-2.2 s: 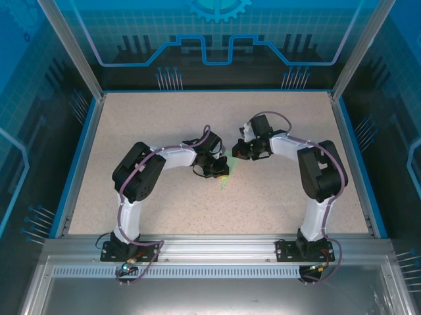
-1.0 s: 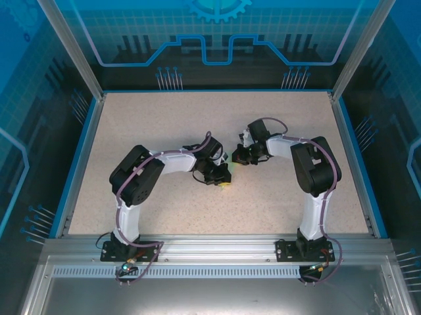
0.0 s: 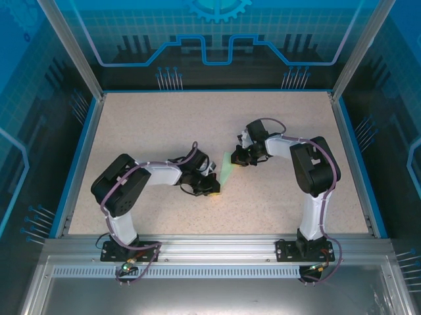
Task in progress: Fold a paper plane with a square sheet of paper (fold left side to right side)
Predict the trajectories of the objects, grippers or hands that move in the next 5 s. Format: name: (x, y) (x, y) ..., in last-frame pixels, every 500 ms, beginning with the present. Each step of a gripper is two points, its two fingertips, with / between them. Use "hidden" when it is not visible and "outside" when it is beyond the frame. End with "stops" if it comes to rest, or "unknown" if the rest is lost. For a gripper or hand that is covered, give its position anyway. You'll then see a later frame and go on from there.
green folded paper plane: (226, 168) (226, 168) (226, 168) (226, 168) (226, 168) (226, 168) (227, 169) (222, 177) (227, 180) (232, 181) (231, 182)
robot's left gripper: (219, 193)/(219, 193) (229, 176)/(230, 175) (230, 179)/(231, 178) (221, 189)/(222, 189) (207, 181)/(214, 179) (198, 177)/(206, 175) (196, 177)/(205, 175) (187, 171)/(198, 169) (184, 170)/(197, 168) (182, 171)/(197, 167) (181, 172)/(197, 168)
robot's right gripper: (232, 163)/(232, 163) (232, 163)/(232, 163) (232, 163)/(232, 163) (232, 163)/(232, 163) (232, 148)/(245, 149) (220, 170)/(237, 170) (230, 171)/(235, 171) (228, 173)/(228, 173) (242, 184)/(248, 184) (232, 184)/(245, 182) (229, 190)/(242, 188)

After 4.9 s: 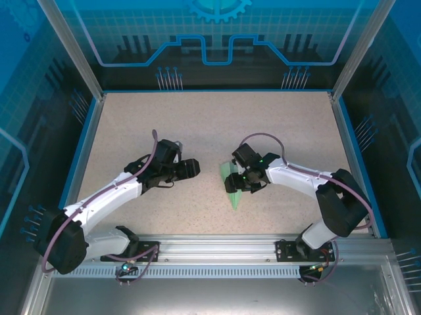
green folded paper plane: (231, 182) (230, 182) (230, 182) (231, 177) (234, 162) (236, 150) stops
robot's left gripper: (181, 172)/(196, 168) (181, 172)/(197, 168) (181, 172)/(196, 169) (179, 172)/(196, 168) (177, 171)/(195, 167) (176, 173)/(194, 169) (175, 174)/(194, 170) (169, 170)/(187, 164) (137, 155)/(158, 146) (126, 159)/(149, 154) (135, 149)/(158, 147)
robot's right gripper: (230, 189)/(243, 187) (226, 190)/(236, 188) (228, 192)/(236, 191) (232, 192)/(232, 192) (238, 158)/(238, 158) (236, 160)/(238, 160) (234, 160)/(239, 160) (235, 154)/(244, 153) (267, 145)/(292, 144) (280, 157)/(303, 158) (272, 150)/(294, 147)

